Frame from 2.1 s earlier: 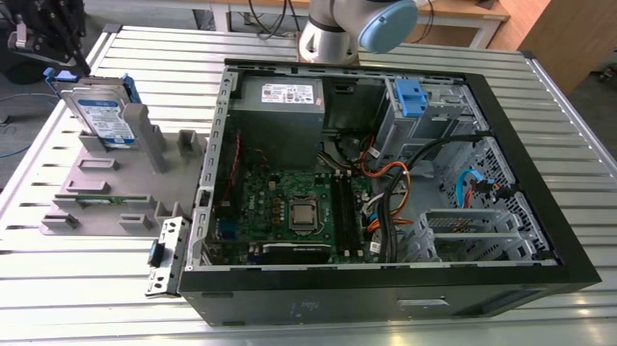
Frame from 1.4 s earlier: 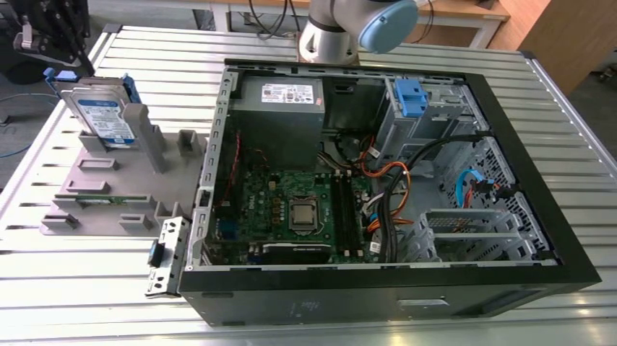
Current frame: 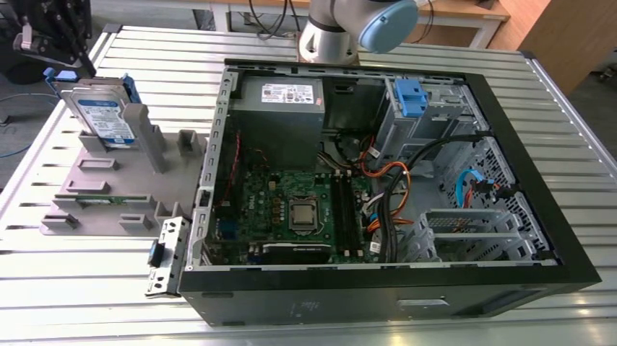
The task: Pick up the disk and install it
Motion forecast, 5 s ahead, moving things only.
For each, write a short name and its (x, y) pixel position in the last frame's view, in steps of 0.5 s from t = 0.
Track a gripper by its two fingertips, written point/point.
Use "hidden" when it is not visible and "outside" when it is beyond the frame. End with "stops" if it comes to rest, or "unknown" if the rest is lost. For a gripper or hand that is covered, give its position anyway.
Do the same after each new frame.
gripper: (89, 75)/(88, 75) (88, 75)/(88, 75) (88, 74)/(88, 75) (87, 73)/(87, 73) (87, 72)/(87, 73) (87, 72)/(86, 73) (90, 67)/(83, 78) (93, 61)/(78, 82) (93, 58)/(76, 83) (93, 59)/(77, 85) (94, 63)/(79, 88)

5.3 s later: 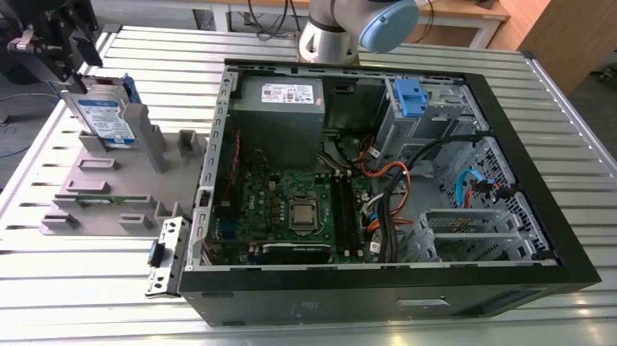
gripper: (96, 66)/(81, 91) (98, 71)/(84, 96) (101, 76)/(87, 101) (103, 79)/(89, 105) (104, 80)/(90, 105) (104, 80)/(90, 105) (104, 78)/(91, 103) (105, 78)/(91, 103) (104, 80)/(93, 102) stops

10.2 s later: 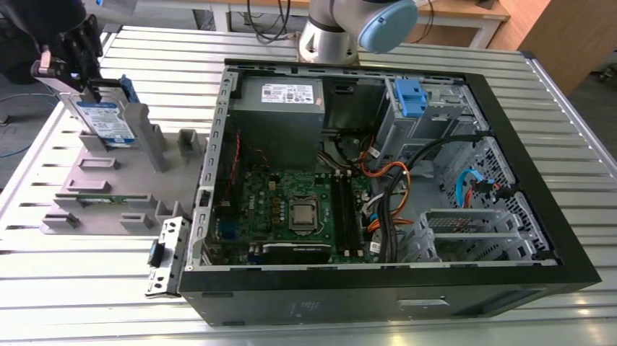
hard disk in blue caddy: (100, 112) (100, 112) (99, 112) (99, 112) (99, 112) (99, 111) (99, 111) (96, 107) (94, 104) stops
gripper: (100, 90)/(94, 101) (99, 89)/(93, 101) (99, 89)/(93, 101) (99, 89)/(93, 100) (99, 88)/(93, 100) (99, 88)/(93, 100) (98, 87)/(92, 99) (96, 83)/(89, 94) (94, 80)/(88, 91) stops

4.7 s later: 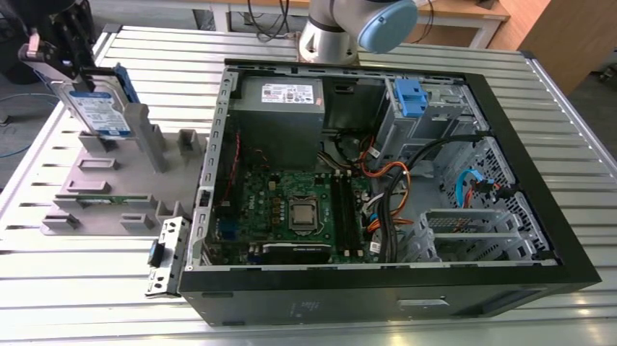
hard disk in blue caddy: (94, 102) (93, 101) (93, 100) (92, 100) (92, 99) (91, 98) (90, 96) (88, 94) stops
gripper: (93, 79)/(87, 90) (93, 78)/(86, 89) (92, 77)/(86, 89) (92, 77)/(86, 88) (92, 76)/(85, 87) (91, 75)/(85, 87) (90, 73)/(84, 85) (89, 71)/(82, 82) (87, 68)/(80, 79) stops

